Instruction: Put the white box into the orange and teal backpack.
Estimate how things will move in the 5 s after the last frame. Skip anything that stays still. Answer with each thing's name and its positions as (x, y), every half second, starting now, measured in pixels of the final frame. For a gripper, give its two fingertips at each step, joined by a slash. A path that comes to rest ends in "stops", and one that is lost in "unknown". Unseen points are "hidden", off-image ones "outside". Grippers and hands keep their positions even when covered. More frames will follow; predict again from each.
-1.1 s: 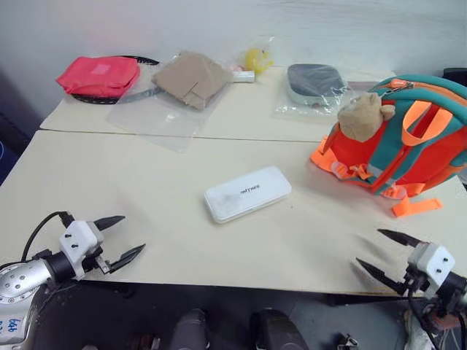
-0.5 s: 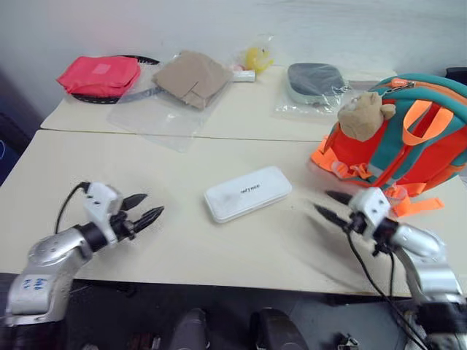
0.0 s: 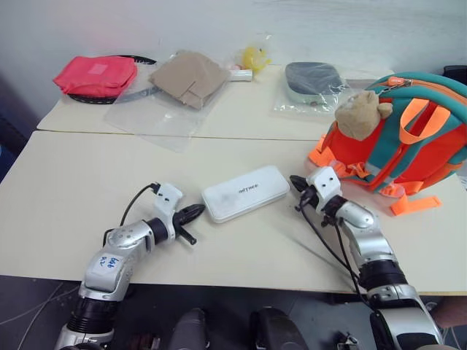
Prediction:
white box: (247, 194) (234, 187) (229, 196) (230, 197) (233, 201) (233, 201) (231, 198) (219, 189) (207, 179) (209, 184) (179, 170)
orange and teal backpack: (403, 137) (403, 137) (403, 137) (403, 137) (403, 137) (403, 137) (403, 137) (403, 137) (403, 137) (400, 136) (364, 140)
tan plush keychain: (363, 117) (363, 117) (363, 117) (363, 117) (363, 117) (363, 117) (363, 117) (363, 117) (363, 117) (354, 110) (302, 115)
left gripper: (204, 206)/(206, 208) (203, 204)/(204, 207) (181, 210)/(181, 212) (183, 201)/(184, 203) (183, 203)/(183, 206) (173, 201)/(169, 204) (205, 190)/(200, 198) (197, 187)/(191, 193) (189, 184)/(183, 189) (193, 193)/(187, 198) (167, 179)/(163, 184)
right gripper: (290, 176)/(290, 178) (282, 201)/(280, 203) (285, 207)/(284, 209) (278, 195)/(278, 197) (279, 215)/(278, 217) (293, 207)/(292, 209) (274, 194)/(273, 196) (346, 196)/(330, 203) (419, 199)/(388, 209) (394, 158)/(367, 171) (319, 156)/(301, 167)

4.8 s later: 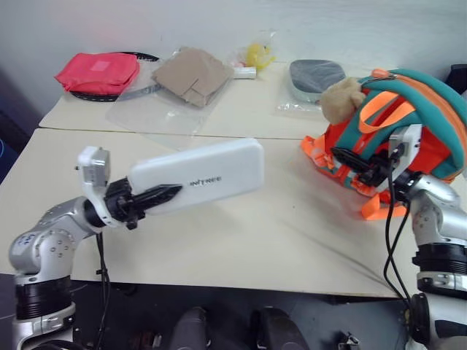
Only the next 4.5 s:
white box: (197, 176) (152, 160) (161, 139) hidden hidden hidden hidden hidden hidden hidden
orange and teal backpack: (395, 133) (317, 150) (311, 159) (309, 158) (308, 158) (306, 160) (310, 158) (306, 156) (305, 157) (310, 157)
tan plush keychain: (341, 101) (244, 137) (258, 165) (253, 165) (249, 165) (246, 171) (249, 159) (230, 129) (223, 170) (218, 181)
left gripper: (183, 187)/(177, 191) (144, 168)/(141, 173) (152, 151)/(148, 157) (202, 142)/(198, 151) (252, 133)/(248, 145) (240, 133)/(237, 169) (241, 141)/(244, 179) (218, 121)/(222, 139) (215, 167)/(218, 175) (177, 195)/(187, 220)
right gripper: (350, 139)/(331, 149) (271, 181)/(257, 192) (298, 195)/(288, 206) (294, 193)/(285, 204) (291, 190)/(281, 201) (290, 191)/(280, 202) (291, 188)/(280, 199) (287, 186)/(277, 197) (286, 185)/(276, 196) (325, 195)/(314, 226)

